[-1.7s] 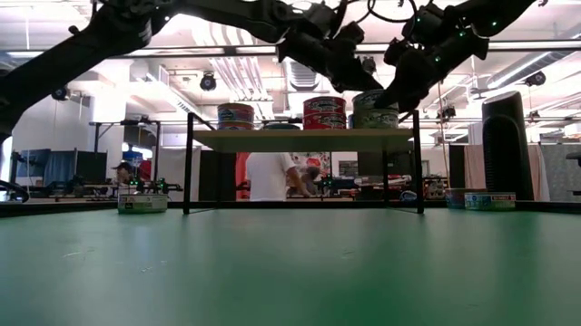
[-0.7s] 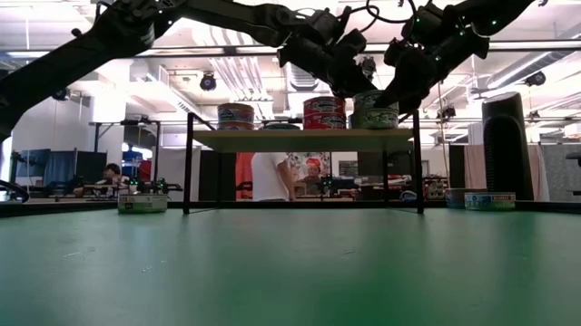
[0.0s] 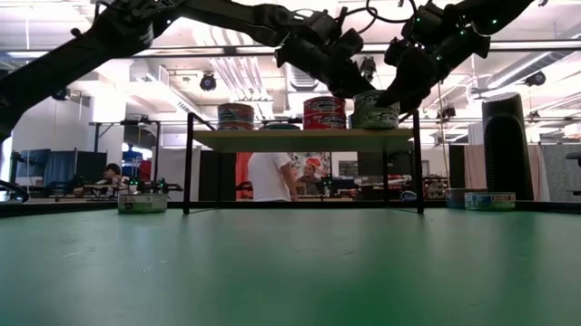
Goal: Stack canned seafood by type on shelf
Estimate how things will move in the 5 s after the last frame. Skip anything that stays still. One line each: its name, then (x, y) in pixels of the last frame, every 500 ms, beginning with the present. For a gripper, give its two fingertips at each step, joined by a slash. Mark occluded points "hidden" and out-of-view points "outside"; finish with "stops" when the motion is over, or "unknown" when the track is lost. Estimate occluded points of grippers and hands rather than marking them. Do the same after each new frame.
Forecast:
robot's left gripper: (378, 104)/(379, 102) (380, 89)/(377, 81) (380, 97)/(378, 92) (384, 92)/(383, 88) (383, 103)/(382, 99) (383, 104)/(382, 100) (378, 86)/(377, 82) (380, 80)/(379, 77) (379, 67)/(379, 67) (386, 73)/(386, 73) (383, 67)/(383, 67)

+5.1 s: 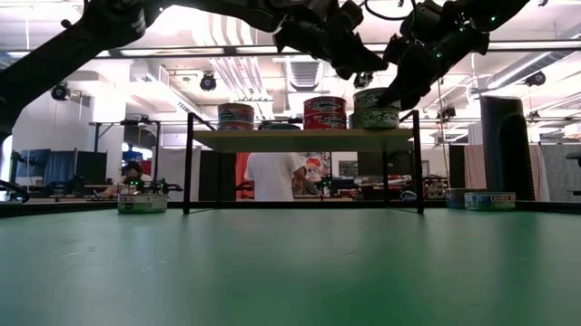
robot's left gripper: (385, 66)/(385, 66) (380, 101)/(380, 101) (371, 113)/(371, 113) (369, 116)/(369, 116) (351, 22)/(351, 22) (282, 97)/(282, 97) (280, 109)/(280, 109) (297, 121)/(297, 121) (300, 102)/(300, 102) (246, 25)/(246, 25) (206, 21)/(206, 21)
robot's right gripper: (375, 112)/(372, 123) (374, 111)/(372, 122) (377, 111)/(375, 122) (389, 101)/(388, 113) (374, 82)/(374, 91) (369, 92)/(371, 98) (373, 104)/(375, 108) (376, 107)/(379, 110) (373, 58)/(373, 66) outside/(345, 1) outside/(357, 40)

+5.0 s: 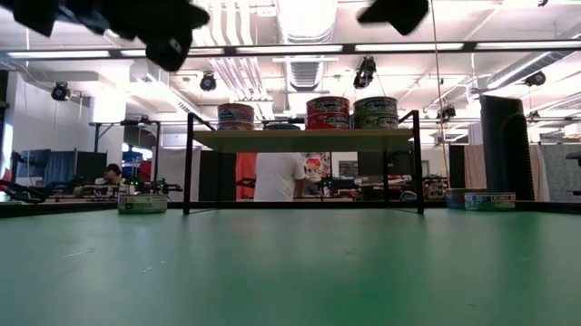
green and white tuna can: (143, 204) (143, 204) (143, 204) (143, 204) (143, 204) (143, 204) (143, 204) (121, 206) (103, 209) (119, 211) (227, 215)
robot's left gripper: (205, 16)/(205, 16) (241, 94)/(241, 94) (208, 165)/(208, 165) (117, 129)/(117, 129) (152, 139)/(152, 139) (149, 152)/(149, 152) (139, 191)/(139, 191) (111, 202)/(111, 202) (68, 162)/(77, 162) (64, 206)/(79, 205) (108, 167)/(109, 155)
robot's right gripper: outside/(354, 31) (471, 150)/(438, 150) (477, 129)/(438, 132) (402, 16)/(407, 49) outside (462, 3)/(461, 36) (466, 2)/(457, 45) outside outside/(436, 3) outside/(343, 15) (316, 10)/(354, 108)

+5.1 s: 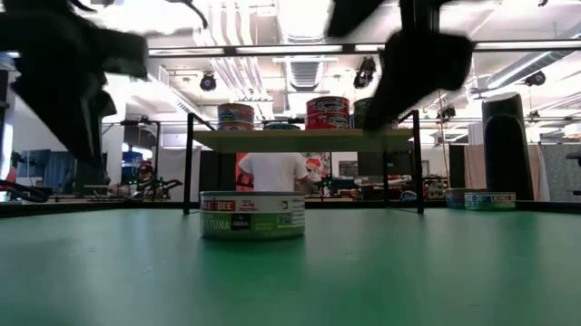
green and white tuna can: (252, 216) (252, 216) (252, 216) (252, 216) (252, 216) (268, 216) (293, 218) (298, 218) (317, 221) (314, 219) (314, 206)
robot's left gripper: (93, 168)/(85, 163) (125, 154)/(99, 149) (113, 181)/(79, 178) (134, 197)/(58, 195) (140, 207)/(60, 204) (179, 218)/(115, 220) (202, 224)/(145, 231) (252, 208)/(194, 215) (297, 238)/(239, 261) (318, 235)/(257, 247) (327, 226)/(273, 232)
robot's right gripper: (321, 67)/(355, 144) (327, 153)/(342, 174) (312, 154)/(327, 170) (309, 159)/(324, 164) (311, 199)/(324, 196) (273, 191)/(292, 187) (327, 218)/(326, 216) (352, 128)/(360, 149) (381, 273)/(371, 232) (352, 253)/(352, 218) (340, 246)/(346, 212)

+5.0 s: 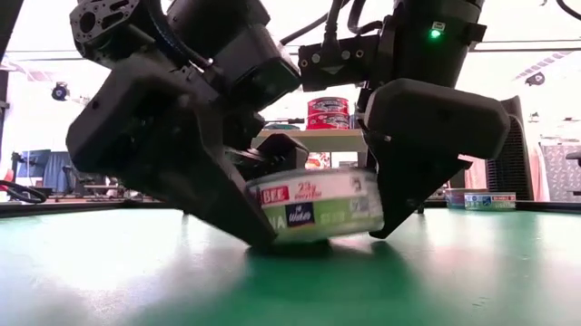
green and white tuna can: (314, 206) (321, 140) (245, 62) (241, 86) (231, 104) (230, 116) (230, 122) (225, 122) stops
robot's left gripper: (327, 226)/(273, 232) (324, 176)/(307, 159) (249, 94)/(240, 75) (237, 96)/(245, 91) (227, 112)/(230, 106) (220, 125)/(221, 122) (218, 129)/(220, 124) (206, 71)/(204, 50) (197, 19)/outside outside outside
robot's right gripper: (340, 246)/(346, 212) (343, 177)/(352, 158) (342, 22)/(349, 48) (258, 16)/(269, 35) (231, 72)/(236, 75) (219, 117)/(222, 118) (228, 129)/(230, 130) (222, 126)/(224, 127) (221, 76)/(223, 76) outside (414, 17)/(417, 18)

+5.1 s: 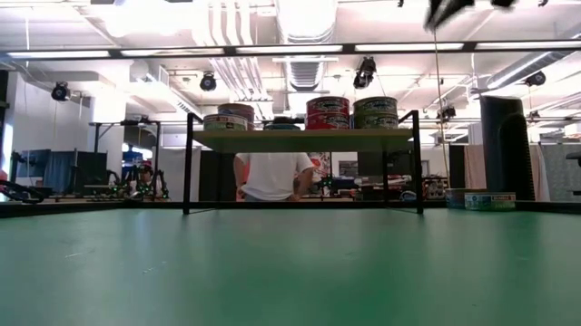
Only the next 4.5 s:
green and white tuna can: (490, 201) (490, 201) (488, 202) (481, 204) (475, 207) (411, 210) (299, 211) (299, 211) (288, 211) (247, 212)
robot's left gripper: outside outside outside outside outside outside (31, 30)/outside (19, 46)/outside outside (42, 152)/outside
robot's right gripper: (426, 36)/(429, 37) (440, 133)/(443, 134) (468, 187)/(470, 188) (513, 217)/(517, 218) (517, 223)/(522, 224) (403, 254)/(409, 255) (242, 117)/(247, 120) (345, 166)/(349, 166) (338, 240)/(343, 239) (300, 218)/(306, 218)

